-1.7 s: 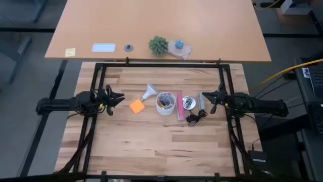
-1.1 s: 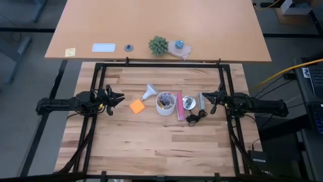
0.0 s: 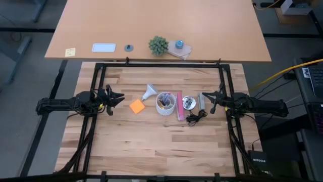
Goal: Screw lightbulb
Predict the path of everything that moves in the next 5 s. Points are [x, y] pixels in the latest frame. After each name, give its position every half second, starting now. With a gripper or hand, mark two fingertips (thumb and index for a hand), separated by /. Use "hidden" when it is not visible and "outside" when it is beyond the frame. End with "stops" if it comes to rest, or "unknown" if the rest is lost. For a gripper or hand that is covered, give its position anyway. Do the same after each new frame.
round chrome lamp base with socket: [189, 103] [189, 103] [189, 103] [189, 103] [189, 103] [189, 103] [189, 103] [188, 103] [186, 108] [183, 115] [180, 122]
bundled black power cord: [195, 118] [195, 118] [195, 118] [195, 118] [195, 118] [195, 118] [195, 118] [195, 118] [194, 122] [191, 131] [188, 140]
robot's right gripper: [202, 94]/[202, 94] [203, 92]/[203, 92] [204, 94]/[204, 92] [197, 98]/[198, 92] [191, 97]/[192, 90] [192, 102]/[193, 96] [191, 106]/[191, 101] [189, 107]/[189, 102] [188, 112]/[188, 111] [188, 109]/[188, 108] [187, 119]/[187, 118]

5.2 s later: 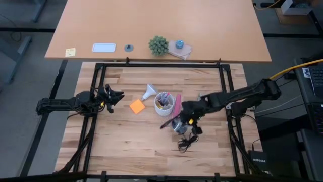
white light bulb: [150, 92] [144, 91] [138, 91] [132, 92] [131, 96] stops
round chrome lamp base with socket: [179, 125] [174, 118] [170, 111] [167, 109] [175, 107] [181, 100] [174, 107] [168, 112] stops
bundled black power cord: [187, 143] [182, 135] [178, 128] [176, 125] [183, 122] [186, 114] [182, 120] [179, 124] stops
white pen cup: [164, 104] [163, 95] [162, 87] [161, 82] stops
pink stapler: [177, 108] [177, 106] [178, 103] [180, 100] [185, 95] [189, 93] stops
robot's left gripper: [124, 93]/[124, 96] [124, 93]/[124, 96] [124, 93]/[125, 96] [124, 93]/[125, 96] [124, 93]/[125, 96] [124, 93]/[125, 96] [124, 93]/[125, 96] [124, 93]/[125, 96] [124, 93]/[125, 96] [125, 95]/[125, 98] [129, 101]/[129, 103]
robot's right gripper: [181, 126]/[181, 126] [169, 120]/[169, 120] [170, 100]/[170, 99] [170, 115]/[170, 114] [176, 105]/[176, 104] [181, 97]/[181, 96] [172, 108]/[171, 107] [169, 113]/[169, 112] [166, 111]/[165, 106] [154, 105]/[153, 98] [159, 99]/[158, 92]

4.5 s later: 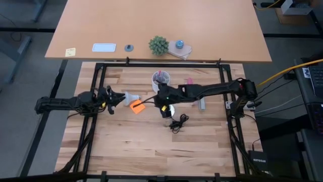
white light bulb: [130, 98] [130, 98] [130, 97] [130, 97] [130, 92] [132, 88] [133, 86] [135, 85] [137, 84] [139, 83] [141, 83]
human hand: outside outside outside outside outside outside [208, 181]/[212, 176] [214, 176]/[217, 169] [225, 177]/[225, 160] stops
robot's left gripper: [125, 95]/[125, 98] [129, 101]/[129, 103] [130, 111]/[131, 111] [129, 105]/[130, 105] [123, 97]/[125, 97] [124, 90]/[125, 89] [134, 94]/[135, 93] [145, 93]/[146, 93] [145, 92]/[147, 91] [145, 90]/[149, 90] [143, 85]/[147, 85]
robot's right gripper: [154, 105]/[153, 98] [159, 99]/[158, 92] [169, 88]/[168, 81] [170, 77]/[170, 70] [172, 67]/[173, 60] [176, 61]/[177, 53] [184, 51]/[186, 44] [189, 50]/[191, 43] [193, 46]/[196, 39] stops

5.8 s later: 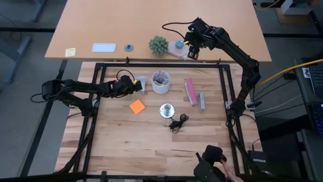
white light bulb: [142, 83] [143, 82] [144, 79] [145, 75] [144, 73] hidden [132, 81] [132, 81] [132, 81] hidden [132, 81]
robot's left gripper: [138, 87]/[141, 86] [142, 89]/[145, 88] [146, 87]/[149, 86] [145, 83]/[148, 82] [142, 86]/[146, 85] [131, 93]/[135, 93] [130, 93]/[134, 94] [130, 93]/[133, 94] [128, 92]/[134, 93] [130, 85]/[136, 86] [129, 82]/[136, 82]

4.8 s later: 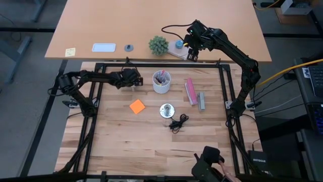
white light bulb: [132, 81] [131, 81] [133, 78] [139, 77] [149, 82] [155, 88] [160, 94] [165, 100] [166, 100] [168, 100] [169, 101]
human hand: [224, 179]/[220, 161] [224, 179]/[220, 161] [228, 178]/[224, 163] [232, 180]/[231, 173] outside outside outside outside outside outside outside
robot's left gripper: [130, 82]/[136, 82] [129, 83]/[135, 83] [134, 81]/[137, 81] [139, 81]/[143, 81] [151, 88]/[154, 91] [157, 90]/[159, 93] [158, 95]/[159, 100] [168, 101]/[169, 106] [172, 101]/[173, 106] stops
robot's right gripper: [191, 50]/[193, 44] [190, 50]/[193, 44] [191, 49]/[194, 43] [194, 48]/[196, 41] [203, 52]/[205, 44] [225, 70]/[224, 61] [228, 93]/[226, 85] [209, 90]/[208, 84] [204, 89]/[203, 83] [195, 93]/[196, 88] [184, 96]/[186, 90]

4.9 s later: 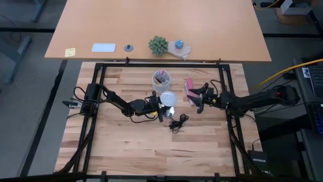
robot's right gripper: [187, 95]/[188, 90] [177, 97]/[179, 91] [177, 99]/[178, 94] [177, 103]/[178, 97] [175, 104]/[177, 98] [173, 105]/[174, 99] [173, 106]/[174, 100] [174, 104]/[174, 102] stops

